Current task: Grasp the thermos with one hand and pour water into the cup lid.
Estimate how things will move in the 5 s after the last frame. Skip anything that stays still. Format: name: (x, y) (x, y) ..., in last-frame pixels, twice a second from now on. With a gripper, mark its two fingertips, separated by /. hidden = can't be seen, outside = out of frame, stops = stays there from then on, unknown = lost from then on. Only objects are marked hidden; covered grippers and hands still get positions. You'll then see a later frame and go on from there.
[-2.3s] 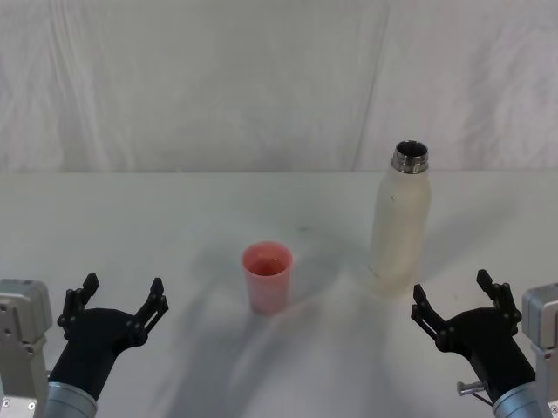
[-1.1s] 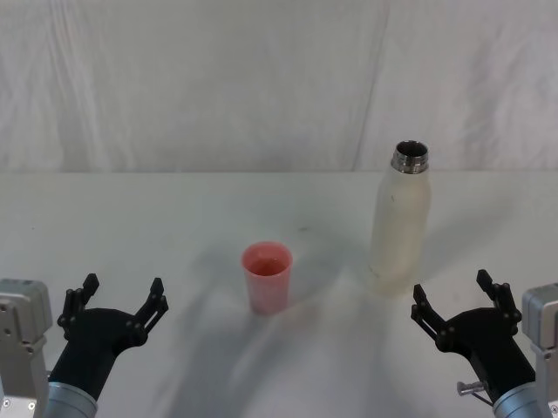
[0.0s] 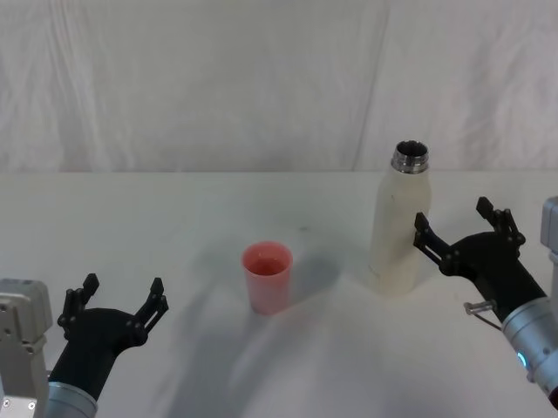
robot's right gripper: (419, 204)/(478, 191) (418, 191)/(476, 183) (405, 207)/(460, 195) (397, 211)/(452, 198) (387, 210)/(440, 195) (382, 207)/(434, 194) (381, 206)/(433, 194) (376, 205)/(427, 194) (374, 202)/(424, 195) stops

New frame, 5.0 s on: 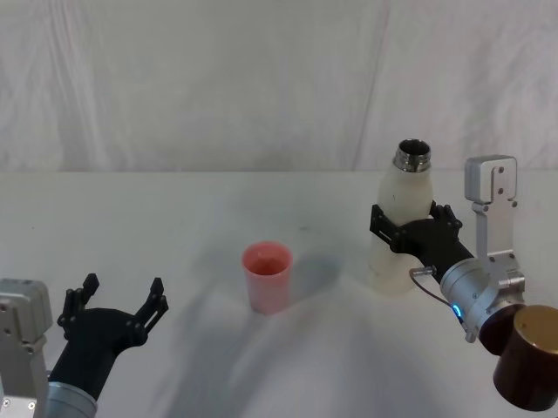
cream thermos bottle: (402, 220) (402, 220) (403, 218) (403, 213) (397, 205) (392, 197) (383, 194) (370, 199) (350, 206) (352, 206) (356, 201)
robot's right gripper: (375, 198)/(424, 192) (375, 198)/(424, 192) (375, 198)/(424, 192) (380, 189)/(429, 182) (383, 181)/(434, 161) (369, 184)/(415, 152) (349, 194)/(388, 153) (332, 204)/(365, 159) (315, 217)/(342, 169) (323, 216)/(344, 169) (327, 215)/(344, 168)

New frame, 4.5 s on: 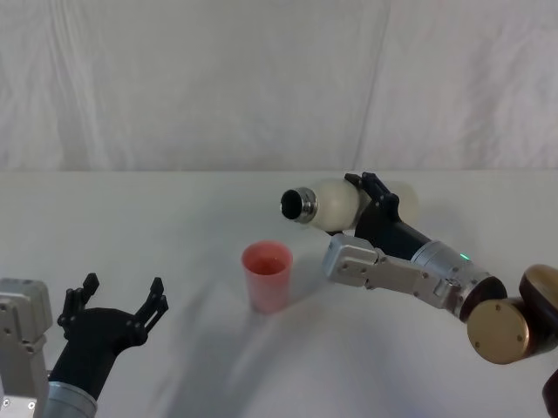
cream thermos bottle: (352, 206) (356, 201) (347, 198) (342, 195) (346, 195) (349, 194) (351, 192) (351, 189) stops
robot's right gripper: (323, 216)/(344, 169) (327, 215)/(344, 168) (323, 212)/(337, 165) (314, 213)/(325, 167) (319, 215)/(328, 168) (325, 213)/(332, 167) (326, 212)/(331, 167) (327, 207)/(331, 162) stops

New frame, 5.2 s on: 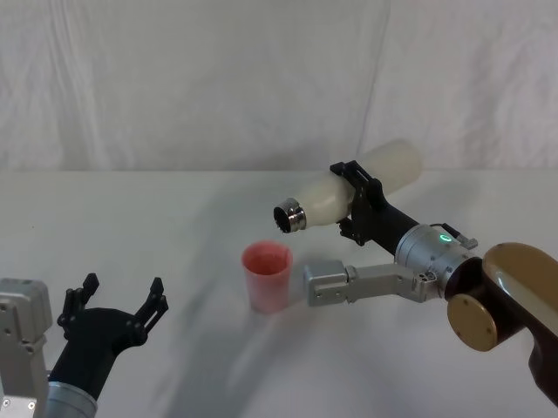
cream thermos bottle: (350, 185) (350, 185) (350, 186) (350, 186) (350, 186) (350, 187) (347, 191) (347, 194) (363, 191) (392, 191) (416, 201)
robot's right gripper: (326, 205)/(329, 161) (326, 205)/(329, 161) (326, 206)/(328, 162) (326, 206)/(328, 162) (326, 206)/(328, 162) (326, 206)/(328, 162) (322, 210)/(326, 165) (319, 211)/(329, 164) (332, 203)/(355, 153) (360, 194)/(398, 146) (377, 203)/(423, 165)

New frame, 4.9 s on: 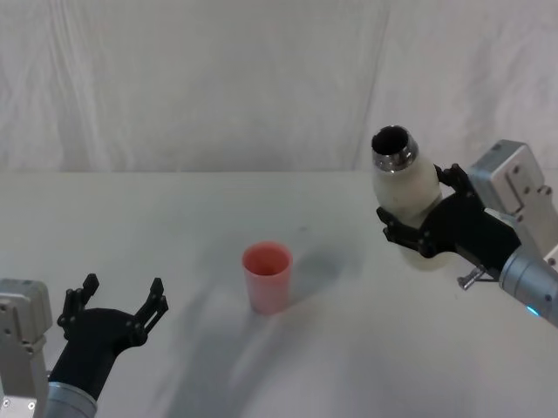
cream thermos bottle: (413, 199) (425, 206) (437, 207) (441, 211) (441, 216) (440, 222) (434, 223) (426, 222) (423, 219) (421, 221) (420, 224)
robot's right gripper: (377, 199)/(423, 160) (388, 197)/(436, 172) (411, 190)/(461, 179) (420, 179)/(470, 173) (419, 190)/(472, 179) (412, 202)/(463, 190) (407, 203)/(457, 191) (397, 202)/(447, 191) (395, 197)/(444, 188) (393, 200)/(442, 190) (393, 204)/(442, 195)

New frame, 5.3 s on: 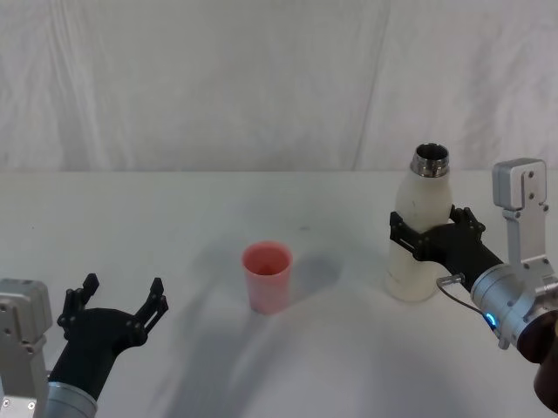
robot's right gripper: (393, 205)/(441, 195) (392, 205)/(441, 195) (391, 205)/(442, 194) (391, 205)/(442, 195) (391, 205)/(442, 195) (395, 209)/(446, 200) (401, 217)/(452, 209) (404, 230)/(456, 221) (420, 238)/(473, 229) (435, 238)/(492, 230) (443, 232)/(503, 224)

